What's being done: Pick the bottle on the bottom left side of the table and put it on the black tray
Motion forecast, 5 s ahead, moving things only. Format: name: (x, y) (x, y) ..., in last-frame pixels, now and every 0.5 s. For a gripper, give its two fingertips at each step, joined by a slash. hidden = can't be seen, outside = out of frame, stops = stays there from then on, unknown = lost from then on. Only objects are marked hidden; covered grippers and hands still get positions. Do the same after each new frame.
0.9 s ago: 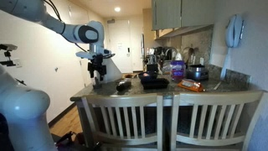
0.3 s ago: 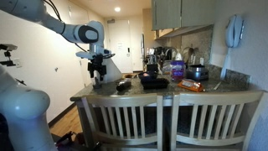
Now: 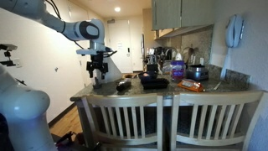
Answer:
black robot gripper: (91, 78)/(103, 79) (94, 75)/(107, 76) (102, 75)/(113, 75) (108, 75)/(118, 76) (111, 75)/(121, 76) (118, 73)/(127, 75) (120, 77)/(129, 78) (120, 79)/(130, 80) (120, 80)/(130, 80) stops

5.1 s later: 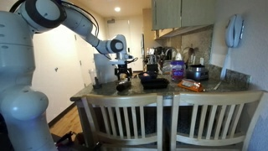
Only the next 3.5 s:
dark bottle: (124, 85) (124, 85) (124, 85) (124, 85) (128, 81) (134, 71) (140, 72) (146, 78)
black robot gripper: (119, 81)/(129, 81) (119, 82)/(129, 82) (119, 86)/(129, 86) (120, 86)/(128, 86) (125, 80)/(131, 81) (131, 71)/(137, 72) (136, 67)/(142, 68) (139, 65)/(146, 67)

